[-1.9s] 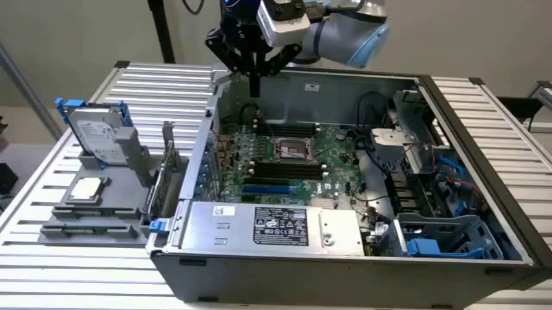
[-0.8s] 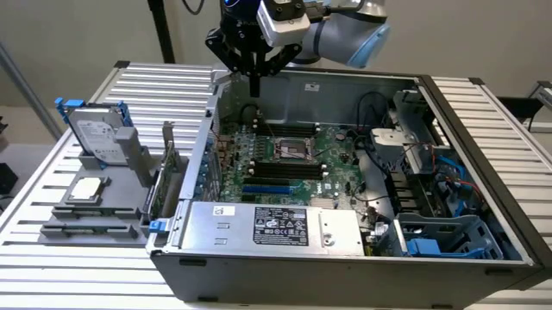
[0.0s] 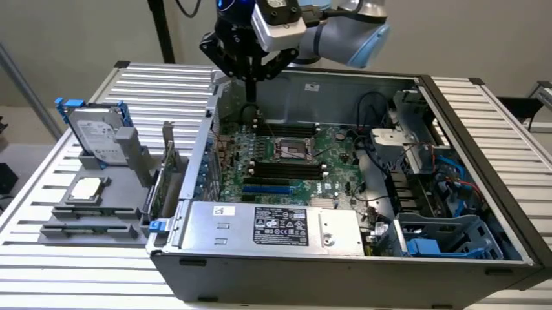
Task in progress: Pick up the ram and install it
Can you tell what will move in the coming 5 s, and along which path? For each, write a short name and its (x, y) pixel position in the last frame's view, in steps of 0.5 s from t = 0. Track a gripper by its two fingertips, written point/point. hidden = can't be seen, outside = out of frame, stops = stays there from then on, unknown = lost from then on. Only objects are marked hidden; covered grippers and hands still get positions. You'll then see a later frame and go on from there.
gripper: (253, 96)/(252, 96) (247, 101)/(246, 101) (238, 106)/(237, 106) (225, 109)/(225, 109) (212, 113)/(211, 113) (198, 116)/(197, 116) (181, 119)/(181, 119) (164, 122)/(163, 122) (146, 125)/(145, 125) (128, 127)/(127, 127) (110, 129)/(109, 129)

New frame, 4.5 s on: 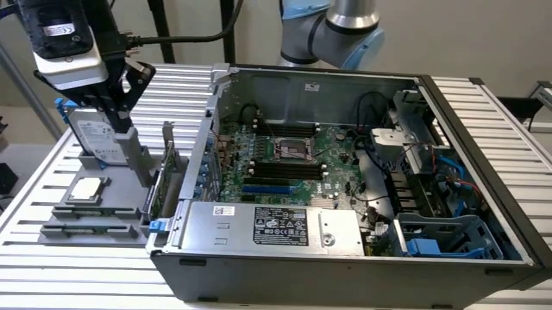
gripper: (128, 127)/(127, 127) (110, 129)/(109, 129) (91, 131)/(91, 131) (73, 134)/(72, 133) (54, 136)/(53, 136) (36, 137)/(36, 137) stops

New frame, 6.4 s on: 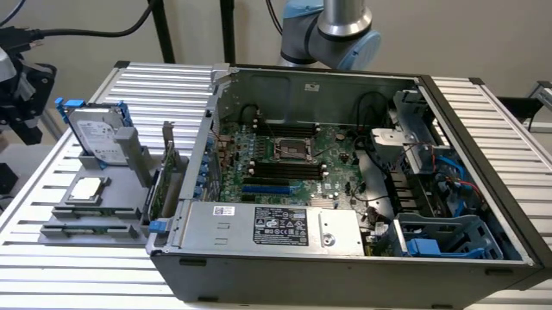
gripper: (37, 138)/(37, 138) (38, 139)/(37, 139) (38, 140)/(38, 140) (39, 141)/(39, 141) (40, 142)/(40, 142) (41, 144)/(40, 144) (41, 145)/(41, 145) (41, 146)/(41, 147) (42, 148)/(41, 148) stops

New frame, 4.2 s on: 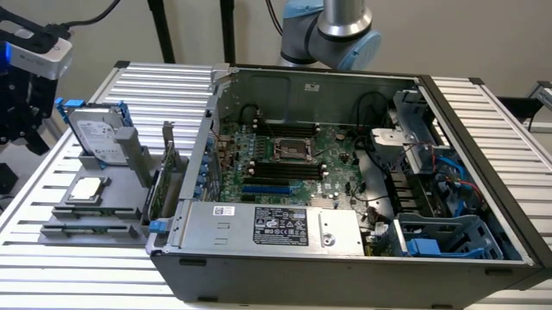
gripper: (42, 149)/(41, 149) (42, 151)/(42, 151) (44, 153)/(43, 154) (47, 157)/(46, 158) (51, 161)/(51, 161) (56, 164)/(56, 164) (59, 166)/(59, 166) (59, 169)/(59, 169) (62, 165)/(54, 176) (65, 166)/(53, 184) (68, 170)/(56, 188)

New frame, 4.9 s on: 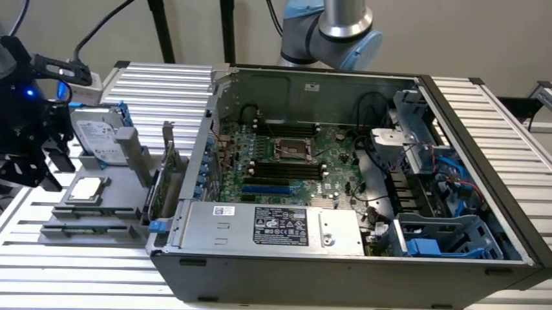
gripper: (67, 170)/(55, 188) (70, 174)/(58, 192) (72, 178)/(62, 195) (75, 182)/(65, 200) (78, 187)/(68, 205) (79, 193)/(70, 211) (80, 199)/(71, 217) (82, 203)/(74, 221) (84, 207)/(76, 225) (86, 211)/(79, 229) (88, 214)/(81, 232)

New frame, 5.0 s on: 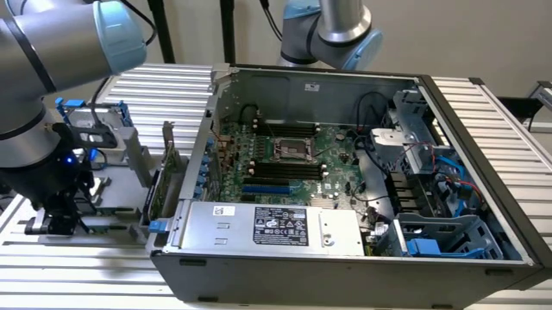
gripper: (88, 214)/(81, 232) (90, 217)/(84, 234) (93, 219)/(86, 237) (94, 219)/(87, 237) (94, 220)/(87, 237) (94, 221)/(88, 237) (93, 225)/(89, 234) stops

